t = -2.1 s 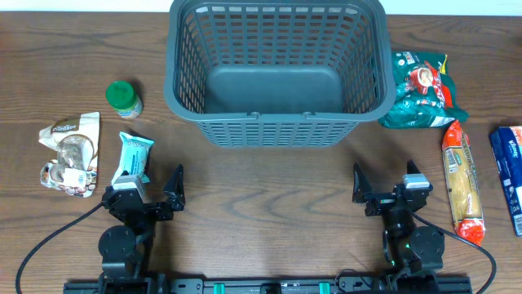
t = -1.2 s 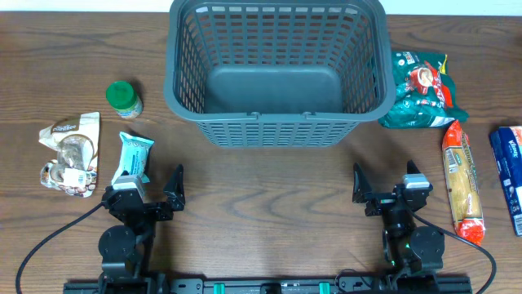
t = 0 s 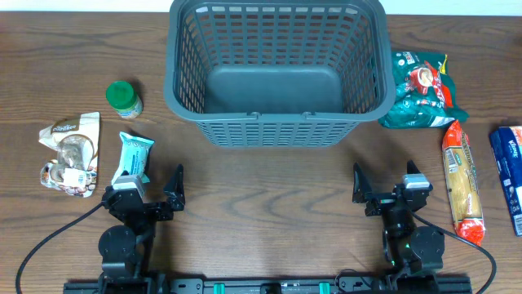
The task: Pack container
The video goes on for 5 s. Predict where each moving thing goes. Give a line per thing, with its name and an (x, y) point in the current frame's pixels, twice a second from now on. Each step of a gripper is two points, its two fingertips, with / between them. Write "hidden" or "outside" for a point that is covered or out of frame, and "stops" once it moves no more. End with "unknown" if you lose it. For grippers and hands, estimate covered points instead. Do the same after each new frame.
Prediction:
robot's right gripper: (361, 165)/(403, 162) (361, 165)/(403, 162) (360, 165)/(401, 162) (374, 166)/(418, 167) (423, 123)/(487, 125) (454, 75)/(520, 76) (448, 44)/(502, 47) (434, 54)/(477, 54) (415, 78)/(452, 80) (402, 95)/(435, 100) (416, 95)/(417, 95)

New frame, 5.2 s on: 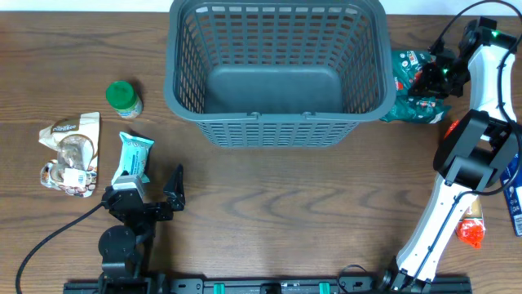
green coffee bag: (416, 87) (454, 42) (433, 36) (340, 47) (314, 60) (308, 73) (302, 86) stops
robot's right gripper: (417, 94)/(418, 94) (469, 41)/(469, 41) (473, 20)/(474, 19) (349, 46)/(349, 46) (314, 69)/(325, 65) (368, 43)/(420, 36) (487, 91)/outside (490, 136)/outside (461, 165)/(500, 194) (447, 169)/(484, 191) (445, 171)/(483, 191)

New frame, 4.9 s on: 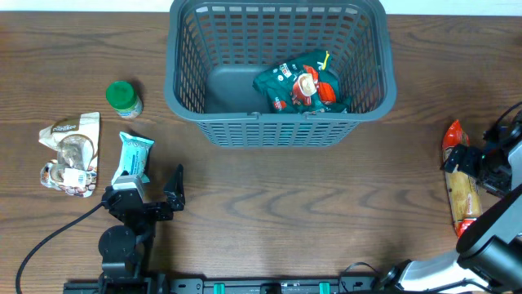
green coffee bag: (302, 86) (302, 86) (302, 86) (302, 86) (302, 86) (302, 86) (302, 86) (302, 87) (302, 90) (305, 101) (306, 104)
orange spaghetti packet: (463, 183) (460, 180) (474, 146) (492, 105) (416, 88) (339, 72) (292, 68) (288, 84) (285, 102) (281, 131) (280, 137)
grey plastic basket: (280, 71) (280, 71) (280, 71) (280, 71) (280, 71) (280, 71) (280, 71) (280, 72) (280, 74) (280, 80) (281, 82)
robot's right gripper: (448, 169)/(485, 189) (447, 181)/(469, 193) (452, 182)/(453, 183) (497, 93)/(498, 93) outside (303, 55)/(304, 54) (299, 73)/(299, 72) (291, 96)/(291, 95) (287, 104)/(289, 99) (276, 95)/(298, 58) (416, 51)/(475, 58)

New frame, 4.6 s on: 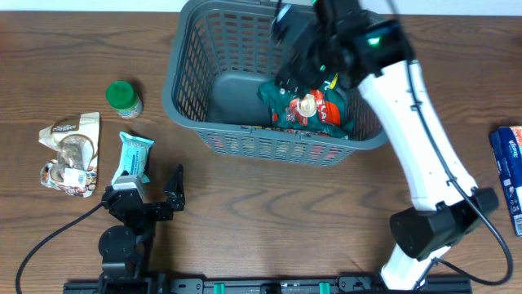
robot's right gripper: (284, 75)/(315, 42) (451, 66)/(510, 82) outside outside outside outside outside/(520, 210) outside outside/(515, 211) outside/(503, 219) outside/(504, 220)

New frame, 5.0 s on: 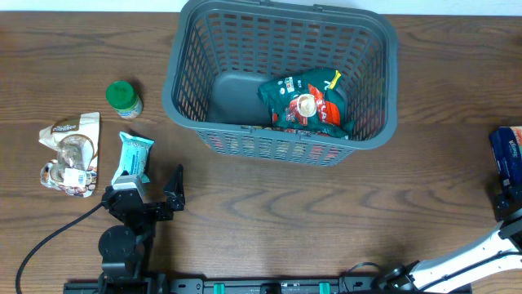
blue Kleenex tissue multipack: (510, 180) (510, 180) (510, 180) (507, 172) (505, 162) (500, 91) (467, 11) (349, 13) (303, 41) (297, 69) (306, 76)
robot's right gripper: outside/(504, 220) outside/(504, 221) outside/(504, 220) outside (520, 202)/(516, 204) outside (520, 3)/(520, 10) outside (359, 5)/(362, 10) (340, 14)/(345, 17) (331, 13)/(337, 15)

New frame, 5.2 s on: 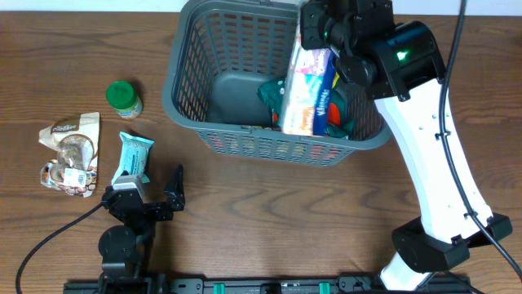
blue Kleenex tissue multipack: (310, 79) (336, 79) (312, 105) (303, 116) (282, 118) (270, 117) stops
robot's left gripper: (129, 172)/(171, 169) (129, 172)/(171, 169) (129, 172)/(171, 169) (129, 172)/(171, 169) (129, 172)/(171, 169) (129, 172)/(171, 169) (129, 172)/(171, 169) (129, 172)/(171, 169) (129, 172)/(171, 168) (94, 153)/(145, 143) (104, 145)/(152, 143)
robot's right gripper: (315, 11)/(321, 11) (302, 39)/(305, 33) (276, 85)/(277, 80) (272, 105)/(273, 98) (257, 71)/(283, 33) outside/(490, 4) outside (520, 21)/outside stops

